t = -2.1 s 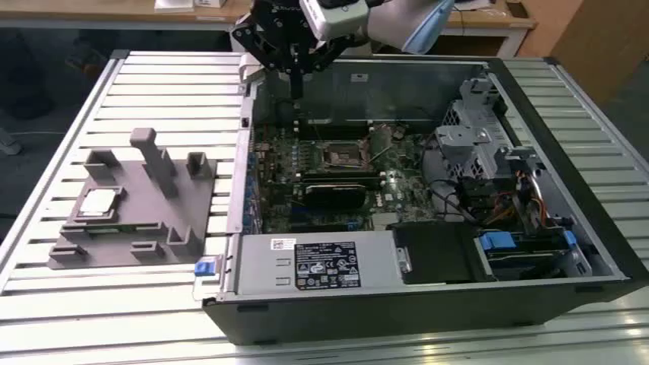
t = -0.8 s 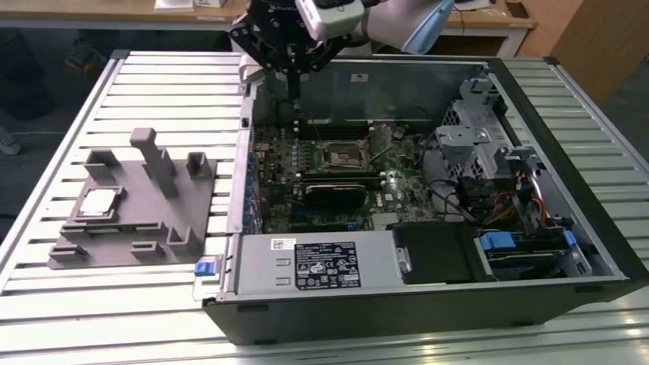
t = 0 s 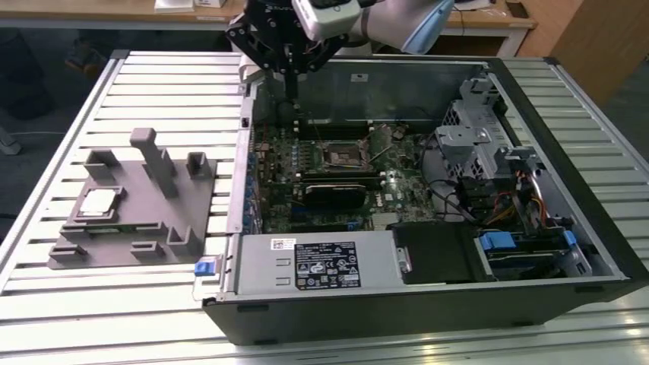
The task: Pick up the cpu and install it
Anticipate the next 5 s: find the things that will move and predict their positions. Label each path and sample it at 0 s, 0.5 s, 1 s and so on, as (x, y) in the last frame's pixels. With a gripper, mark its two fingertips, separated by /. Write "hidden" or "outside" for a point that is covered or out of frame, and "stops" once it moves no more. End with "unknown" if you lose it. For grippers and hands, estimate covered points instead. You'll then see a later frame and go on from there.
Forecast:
gripper: (293, 102)/(293, 102) (292, 102)/(291, 102) (290, 102)/(290, 102) (289, 102)/(288, 102) (287, 102)/(286, 102) (285, 102)/(285, 102) (283, 102)/(283, 102) (282, 102)/(281, 102) stops

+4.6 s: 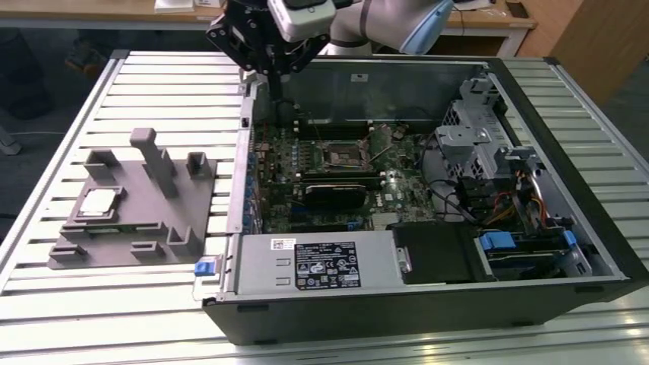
gripper: (278, 103)/(278, 103) (277, 103)/(276, 103) (275, 103)/(275, 103) (273, 103)/(273, 103) (272, 103)/(271, 103) (270, 103)/(270, 103) (268, 103)/(268, 103) (266, 103)/(266, 103) (264, 103)/(264, 103) stops

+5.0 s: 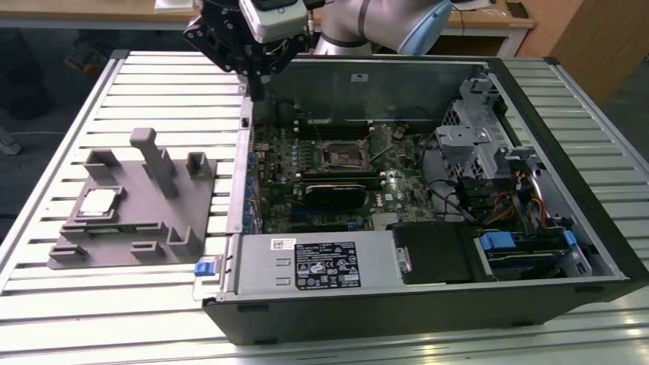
gripper: (260, 103)/(260, 103) (259, 104)/(258, 103) (257, 104)/(257, 104) (256, 104)/(255, 104) (254, 104)/(253, 104) (252, 104)/(251, 104) (250, 104)/(249, 104) (247, 105)/(247, 105) (245, 105)/(245, 105) stops

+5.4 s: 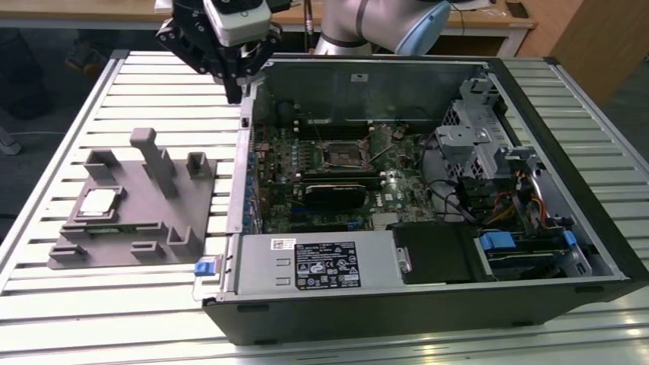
gripper: (238, 105)/(238, 105) (235, 105)/(234, 105) (227, 106)/(226, 106) (219, 106)/(218, 106) (213, 106)/(213, 106) (208, 106)/(208, 106) (204, 106)/(203, 106) (199, 107)/(198, 107) (194, 107)/(193, 107) (189, 107)/(189, 107) (185, 107)/(184, 107)

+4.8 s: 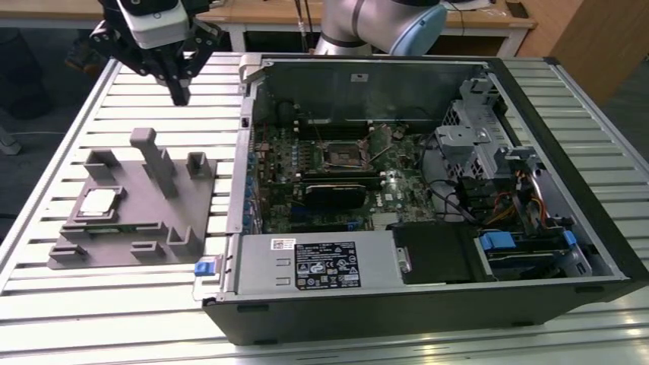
gripper: (187, 107)/(186, 107) (182, 107)/(181, 107) (177, 108)/(176, 108) (172, 108)/(172, 108) (166, 108)/(165, 108) (157, 108)/(157, 108) (151, 109)/(150, 109) (145, 109)/(145, 109) (139, 109)/(139, 109) (134, 109)/(133, 109) (128, 110)/(128, 110)

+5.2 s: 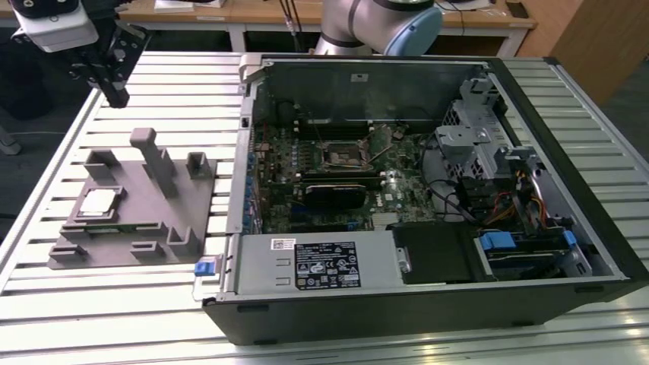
gripper: (126, 110)/(125, 110) (120, 110)/(120, 110) (115, 110)/(114, 110) (110, 111)/(109, 111) (104, 111)/(104, 111) (99, 111)/(99, 111) (94, 111)/(93, 111) (88, 112)/(88, 112) (83, 112)/(82, 112) (75, 113)/(74, 113) (66, 113)/(65, 113)

